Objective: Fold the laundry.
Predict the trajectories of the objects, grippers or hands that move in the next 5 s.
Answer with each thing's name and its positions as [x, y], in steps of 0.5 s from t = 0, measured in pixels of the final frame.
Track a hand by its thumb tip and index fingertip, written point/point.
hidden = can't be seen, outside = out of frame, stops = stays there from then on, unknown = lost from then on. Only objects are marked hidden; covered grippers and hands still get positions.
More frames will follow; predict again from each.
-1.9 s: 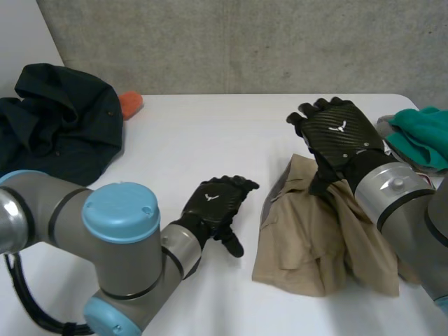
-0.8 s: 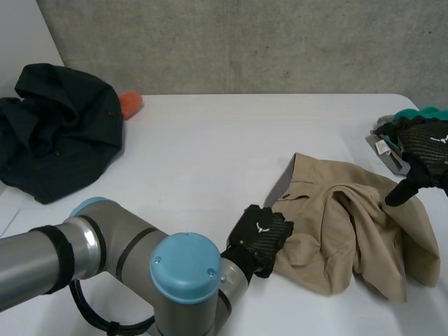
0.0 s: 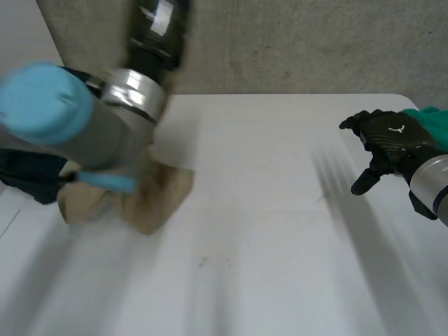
khaki shorts: [126, 161] [211, 197] [206, 194] [196, 170] [204, 143] [226, 166] [214, 196] [214, 196] [216, 192] [221, 223] [224, 218]
left robot hand: [171, 63]/[183, 14] [248, 165]/[276, 94] [184, 196]/[204, 145] [130, 163]/[143, 125] [106, 85]/[115, 50] outside [162, 101]/[164, 30] [148, 251]/[160, 196] [147, 262]/[161, 221] [142, 295]/[167, 254] [140, 275]/[164, 231]
right robot hand: [355, 191]/[341, 126] [349, 200]/[332, 138] [308, 213]/[287, 175] [295, 174]/[276, 148] [329, 70]/[318, 46] [344, 50]/[335, 20] [324, 123]/[307, 61] [318, 223]/[299, 182] [319, 233]/[302, 204] [346, 263]/[315, 233] [343, 260]/[314, 226]

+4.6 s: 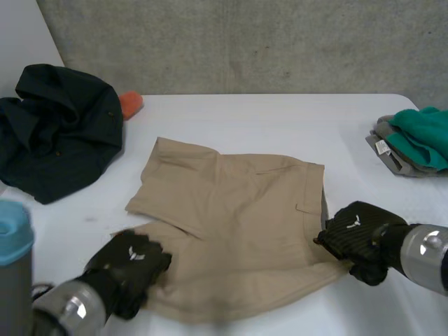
khaki shorts: [223, 231] [224, 215] [226, 199] [227, 183] [231, 194] [234, 204] [238, 214] [241, 216] [234, 216] [229, 216] [229, 208]
left robot hand: [140, 304]/[169, 262] [140, 268]/[163, 223] [139, 231]/[157, 184] [139, 195]/[151, 144] [137, 184]/[147, 126] [134, 174]/[144, 108] [132, 163]/[140, 90] [242, 207]/[255, 141] [204, 235]/[216, 178] [215, 200]/[261, 126] [217, 198]/[270, 123]
right robot hand: [353, 271]/[318, 241] [341, 258]/[313, 222] [329, 244]/[308, 203] [317, 231]/[303, 184] [276, 230]/[260, 189] [235, 230]/[218, 195] [193, 229]/[175, 200] [295, 203]/[283, 144] [268, 228]/[255, 180] [262, 256]/[236, 193] [249, 236]/[225, 183]

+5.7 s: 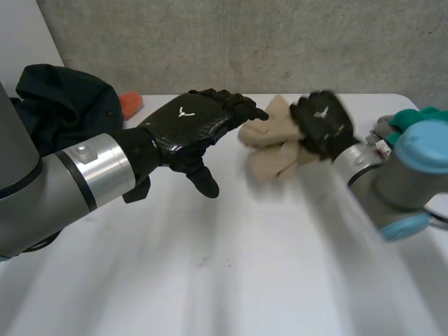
khaki shorts: [286, 139] [428, 45] [421, 123] stops
dark navy shorts: [59, 131] [59, 131] [59, 131] [59, 131] [59, 131] [59, 131] [126, 176] [193, 221] [220, 239] [205, 223] [186, 205]
left robot hand: [215, 194]/[267, 118] [213, 188]/[266, 108] [202, 181]/[246, 103] [201, 177]/[246, 96] [176, 158]/[219, 80] [50, 78]/[77, 24] [101, 113]/[128, 49] [152, 147]/[180, 73] [152, 193]/[174, 135] [127, 172]/[141, 134] [177, 136]/[206, 97]
right robot hand: [305, 145]/[293, 111] outside [445, 129]/[435, 106] outside outside [286, 212]/[260, 148] [307, 204]/[285, 140] [329, 196]/[309, 133] [318, 210]/[298, 152] [302, 228]/[280, 172] [326, 213]/[309, 152]

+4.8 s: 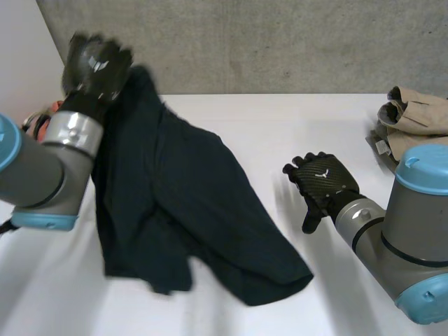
dark navy shorts: [183, 198] [190, 214] [190, 215] [190, 215] [191, 214] [192, 180] [204, 179] [218, 207] [217, 196] [211, 140] [214, 126]
left robot hand: [120, 91]/[130, 56] [262, 204]/[318, 160] [207, 182]/[240, 148] [151, 160]/[162, 135] [141, 158]/[149, 138] [169, 99]/[178, 74] [189, 93]/[202, 50] [190, 147]/[211, 93] [184, 169]/[205, 139] [140, 81]/[156, 45] outside
right robot hand: [307, 230]/[284, 169] [356, 187]/[345, 127] [344, 198]/[330, 138] [331, 209]/[315, 149] [329, 212]/[311, 153] [329, 208]/[312, 149] [336, 202]/[320, 142] [334, 205]/[320, 147] [301, 213]/[288, 171] [336, 110]/[314, 70] [392, 18]/[385, 1]

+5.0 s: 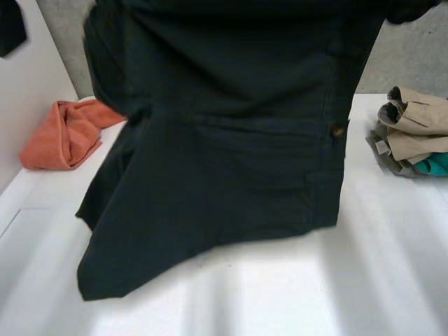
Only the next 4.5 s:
dark navy shorts: [214, 126] [225, 192] [225, 196] [224, 198] [223, 198] [222, 197] [218, 193] [216, 199] stops
left robot hand: outside [178, 90]/[191, 27] [147, 173]/[162, 117] [135, 229]/[157, 180] [140, 234]/[160, 189] [126, 218]/[141, 181] [100, 187]/[107, 169] [137, 210]/[146, 177] [137, 211]/[151, 184] [140, 208]/[153, 183]
right robot hand: [392, 18]/[385, 1] [307, 113]/[298, 56] [315, 195]/[294, 135] [312, 249]/[286, 194] [301, 253]/[281, 206] [304, 249]/[287, 210] stops

